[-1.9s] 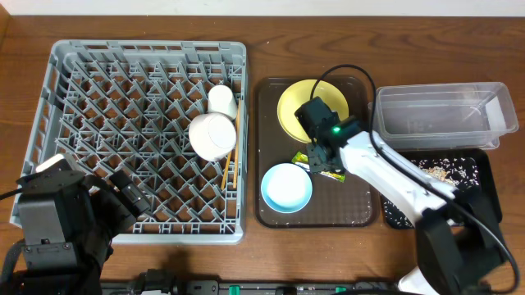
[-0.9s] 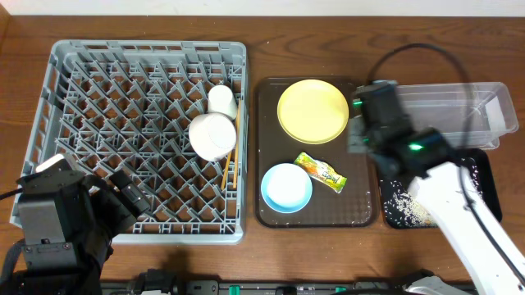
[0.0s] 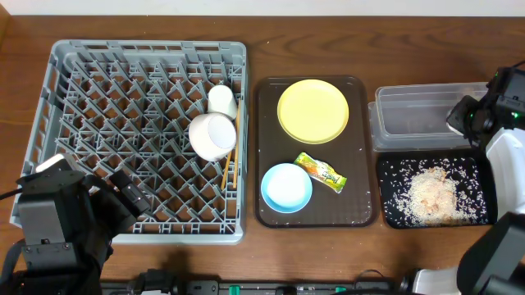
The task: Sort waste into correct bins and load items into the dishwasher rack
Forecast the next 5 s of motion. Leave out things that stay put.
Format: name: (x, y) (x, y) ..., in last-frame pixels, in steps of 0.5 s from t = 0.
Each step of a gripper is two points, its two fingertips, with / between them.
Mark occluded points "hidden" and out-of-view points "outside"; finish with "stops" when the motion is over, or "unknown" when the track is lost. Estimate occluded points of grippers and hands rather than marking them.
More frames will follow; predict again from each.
crumpled white napkin: (458, 123) (445, 128) (447, 125) (449, 123) (449, 123) (449, 123) (449, 123) hidden hidden hidden hidden
yellow-green snack wrapper: (320, 172) (320, 172) (320, 172) (320, 172) (321, 170) (325, 158) (336, 146) (375, 127) (415, 109) (425, 110) (412, 121)
robot's right gripper: (460, 115)/(471, 123) (433, 109)/(460, 125) (342, 144)/(368, 142) (319, 173)/(345, 164) (325, 189)/(345, 181) (336, 185)/(336, 185) (341, 159)/(341, 159) (412, 124)/(412, 124) (423, 113)/(423, 113) (410, 114)/(422, 122) (395, 105)/(418, 115)

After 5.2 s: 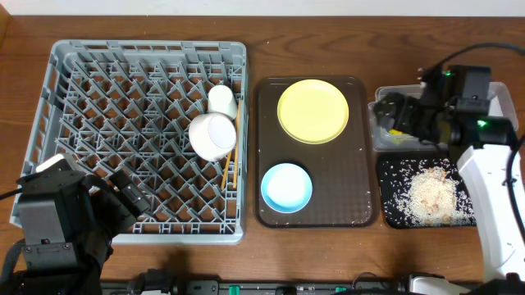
light blue bowl: (286, 188) (286, 188) (286, 188) (286, 188) (286, 188) (286, 188) (287, 188) (288, 188) (288, 188) (285, 191) (269, 169)
robot's left gripper: (75, 207)/(127, 177) (75, 207)/(127, 177) (49, 173)/(102, 139) (159, 176)/(170, 172) (206, 184)/(219, 181) (263, 189)/(279, 190) (296, 198)/(311, 202) (311, 208)/(324, 214) (308, 203)/(320, 208) (310, 209)/(312, 210) (313, 193)/(313, 193)
robot's right gripper: (374, 108)/(409, 120) (362, 117)/(397, 128) stops

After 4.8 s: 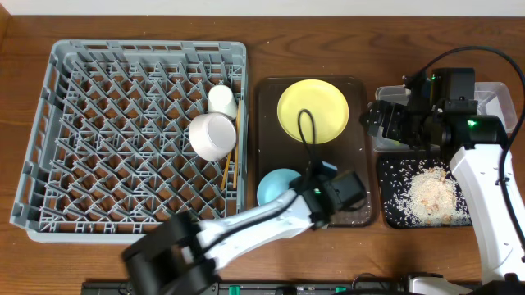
light blue bowl: (281, 192) (244, 122) (208, 53) (181, 66) (157, 65) (155, 85) (159, 98) stops
yellow plate: (313, 111) (313, 111) (313, 111) (313, 111) (313, 111) (313, 111) (313, 111) (313, 111) (313, 111) (313, 111) (313, 127)
robot's left gripper: (308, 207)/(309, 208) (284, 110)/(285, 110) (205, 28)/(205, 28) (171, 53)/(170, 48) (141, 64)/(136, 55) (134, 60)/(129, 52) (150, 38)/(148, 33) (203, 22)/(205, 12) (274, 53)/(297, 55) (310, 106)/(318, 108) (313, 157)/(314, 158)

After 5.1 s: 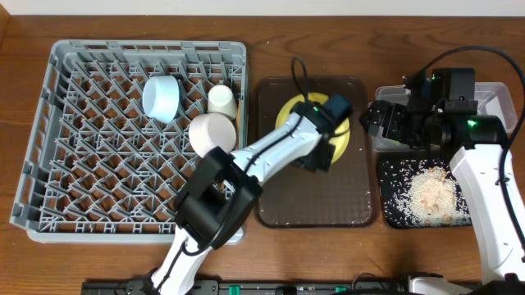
yellow plate: (313, 129) (312, 151) (312, 151) (312, 151) (316, 155) (252, 111) (210, 102) (179, 106) (181, 123) (191, 139) (198, 139)
robot's left gripper: (312, 165)/(313, 165) (305, 165)/(314, 169) (270, 143)/(285, 145) (270, 155)/(284, 157) (284, 153)/(285, 153) (224, 101)/(225, 101) (133, 98)/(134, 98) (138, 103)/(139, 103) (163, 113)/(169, 114) (194, 123)/(207, 125) (191, 119)/(219, 123)

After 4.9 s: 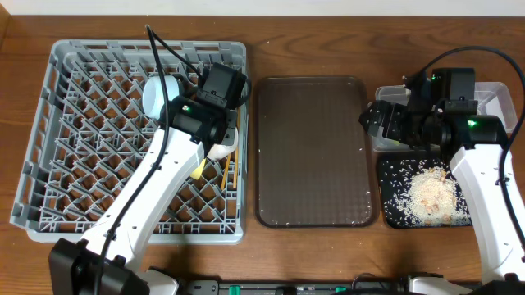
robot's left gripper: (194, 120)/(221, 125) (145, 101)/(189, 93) (111, 109)/(158, 93) (111, 109)/(159, 93) (111, 109)/(159, 93) (112, 109)/(160, 93) (111, 109)/(160, 93) (112, 109)/(160, 93) (111, 109)/(160, 93) (111, 109)/(160, 93) (93, 165)/(143, 147)
robot's right gripper: (362, 117)/(397, 128) (362, 117)/(397, 128) (362, 117)/(397, 128) (363, 117)/(398, 128) (416, 122)/(473, 111) (402, 165)/(456, 153) (377, 165)/(422, 158) (379, 170)/(423, 166) stops

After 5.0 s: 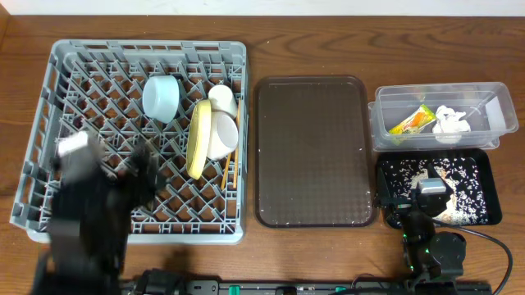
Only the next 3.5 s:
robot's left gripper: (93, 165)/(143, 147) (110, 188)/(153, 177) (135, 161)/(173, 158) (138, 171)/(175, 164) (143, 168)/(185, 169) stops

